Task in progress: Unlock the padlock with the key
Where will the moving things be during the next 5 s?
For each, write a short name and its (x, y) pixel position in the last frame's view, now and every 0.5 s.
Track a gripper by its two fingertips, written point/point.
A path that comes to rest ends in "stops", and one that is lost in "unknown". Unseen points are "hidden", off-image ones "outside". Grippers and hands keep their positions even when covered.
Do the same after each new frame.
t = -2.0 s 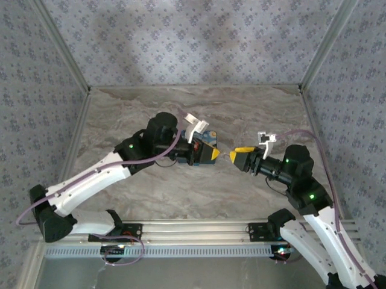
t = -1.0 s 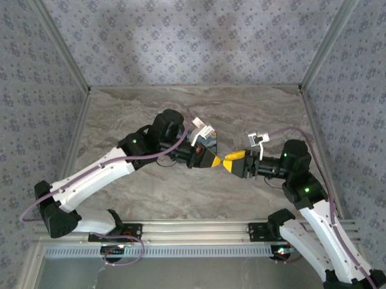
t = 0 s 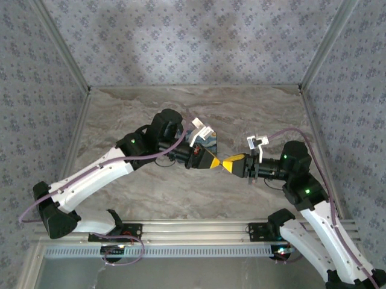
blue Starry Night tin box: (197, 147) (197, 147) (197, 147) (197, 147) (197, 147) (197, 147) (197, 146) (199, 144) (200, 141) (201, 140) (203, 139)
small metal key: (221, 165) (221, 160) (221, 158) (221, 156) (223, 141) hidden hidden hidden hidden hidden hidden
small blue padlock: hidden hidden (196, 162) hidden (196, 162) (196, 162) (197, 162) (199, 159) (202, 157) (202, 155) (204, 154)
robot's left gripper: (218, 162)/(218, 162) (212, 153)/(215, 157) (220, 155)/(220, 155) (218, 153)/(220, 155) (190, 167)/(199, 170) (183, 172)/(201, 174) (187, 167)/(205, 170) (194, 162)/(212, 166) (201, 159)/(214, 162) (203, 156)/(212, 158) (206, 155)/(216, 157)
robot's right gripper: (223, 163)/(223, 163) (225, 159)/(225, 159) (223, 159)/(223, 158) (223, 158)/(224, 158) (228, 140)/(228, 140) (222, 117)/(223, 117) (215, 109)/(215, 109) (213, 113)/(213, 113) (210, 116)/(210, 116) stops

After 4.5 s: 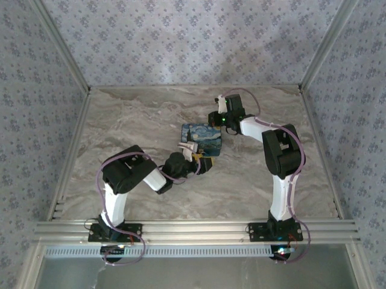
robot's left gripper: (203, 156)/(212, 158) (206, 155)/(216, 157) (210, 155)/(217, 156) (210, 156)/(218, 156) (210, 157)/(217, 157) (210, 157)/(218, 157) (206, 160)/(212, 160) (206, 159)/(210, 159) (208, 159)/(213, 158) (203, 160)/(208, 158) (201, 161)/(203, 160)
robot's right gripper: (209, 118)/(209, 118) (208, 117)/(209, 117) (207, 118)/(207, 118) (213, 114)/(214, 114) (233, 126)/(234, 126) (226, 133)/(226, 133) (224, 135)/(225, 135) (223, 136)/(223, 136) stops

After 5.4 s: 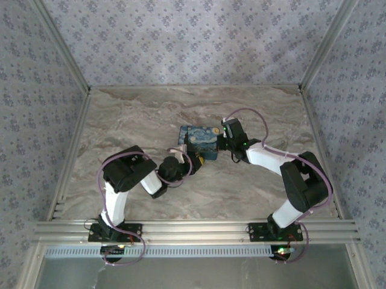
blue Starry Night tin box: (198, 143) (202, 144) (206, 146) (208, 143) (213, 138) (216, 135) (218, 132) (219, 132) stops
small metal key: hidden hidden hidden (227, 154) (230, 157) (233, 154) (231, 152) (229, 150) (229, 148) (229, 146) (229, 145)
small blue padlock: hidden hidden hidden hidden hidden (216, 146) (218, 141) (220, 141) stops
robot's left gripper: (200, 160)/(201, 159) (200, 161)/(201, 160) (200, 163)/(200, 162) (205, 159)/(206, 159) (215, 152)/(215, 152) (218, 149)/(218, 148) (219, 144)/(220, 143) (221, 143)/(221, 142) stops
robot's right gripper: (221, 139)/(221, 139) (226, 138)/(226, 138) (229, 140)/(229, 140) (230, 152)/(230, 152) (232, 155)/(232, 155) (235, 154)/(236, 154) (233, 152)/(233, 152) (232, 150)/(232, 151) (232, 146)/(232, 146) stops

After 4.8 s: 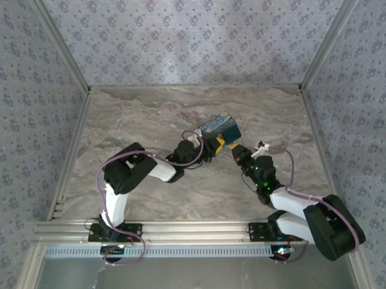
blue Starry Night tin box: (220, 130) (220, 130) (220, 129) (220, 129) (219, 129) (219, 129) (218, 129) (216, 130) (213, 138) (209, 142) (209, 144)
small metal key: (229, 145) (229, 144) (229, 144) (228, 144) (228, 143) (228, 143) (227, 143) (226, 144) (224, 154) (215, 160) (214, 161)
small blue padlock: (221, 140) (221, 139) (221, 139) (221, 139) (221, 139) (221, 139) (221, 139) (219, 140) (216, 149) (212, 153) (211, 154)
robot's left gripper: (223, 143)/(223, 142) (222, 141)/(222, 140) (223, 140)/(223, 140) (223, 140)/(223, 140) (223, 140)/(223, 140) (223, 141)/(223, 141) (223, 142)/(224, 141) (222, 140)/(222, 139) (217, 151)/(217, 150) (211, 154)/(212, 154) (209, 155)/(209, 154)
robot's right gripper: (233, 145)/(233, 145) (230, 147)/(230, 147) (232, 144)/(232, 144) (231, 144)/(231, 144) (231, 144)/(231, 144) (231, 145)/(231, 145) (229, 144)/(229, 144) (227, 141)/(227, 141) (228, 149)/(231, 152) (226, 160)/(230, 161) (215, 167)/(222, 165)

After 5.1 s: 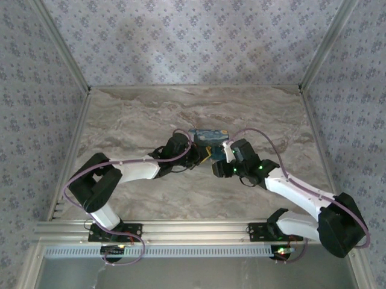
small blue padlock: (211, 154) (210, 154) (210, 154) (209, 154) (207, 157) (205, 162) stops
robot's left gripper: (209, 155)/(209, 154) (209, 156)/(209, 155) (208, 155)/(209, 155) (208, 155)/(208, 155) (206, 158)/(206, 158) (199, 166)/(203, 162) (190, 163)/(195, 158) (172, 153)/(179, 147) (177, 144)/(185, 139) (181, 146)/(188, 142) (182, 145)/(188, 142)
robot's right gripper: (214, 167)/(222, 164) (210, 162)/(218, 158) (208, 162)/(216, 158) (210, 160)/(210, 160) (208, 163)/(209, 163) (208, 170)/(208, 170) (208, 171)/(208, 171) (208, 171)/(208, 171) (209, 171)/(210, 171) stops

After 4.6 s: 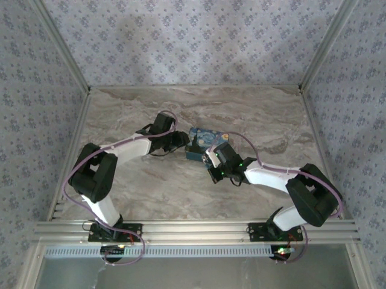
small blue padlock: (207, 164) (206, 164) (206, 163) (205, 163) hidden hidden hidden hidden hidden (242, 138) hidden
robot's left gripper: (181, 145)/(188, 142) (182, 145)/(188, 142) (183, 146)/(189, 142) (184, 145)/(190, 142) (185, 146)/(191, 143) (184, 145)/(191, 142) (184, 146)/(190, 142) (168, 145)/(175, 141) (151, 150)/(160, 144) (142, 155)/(153, 149) (142, 156)/(152, 150)
robot's right gripper: (210, 171)/(211, 170) (210, 170)/(210, 169) (208, 168)/(209, 168) (209, 166)/(209, 166) (206, 163)/(206, 163) (204, 162)/(205, 161) (200, 156)/(200, 156) (198, 153)/(198, 152) (214, 149)/(214, 149) (253, 150)/(254, 150) (255, 161)/(255, 161)

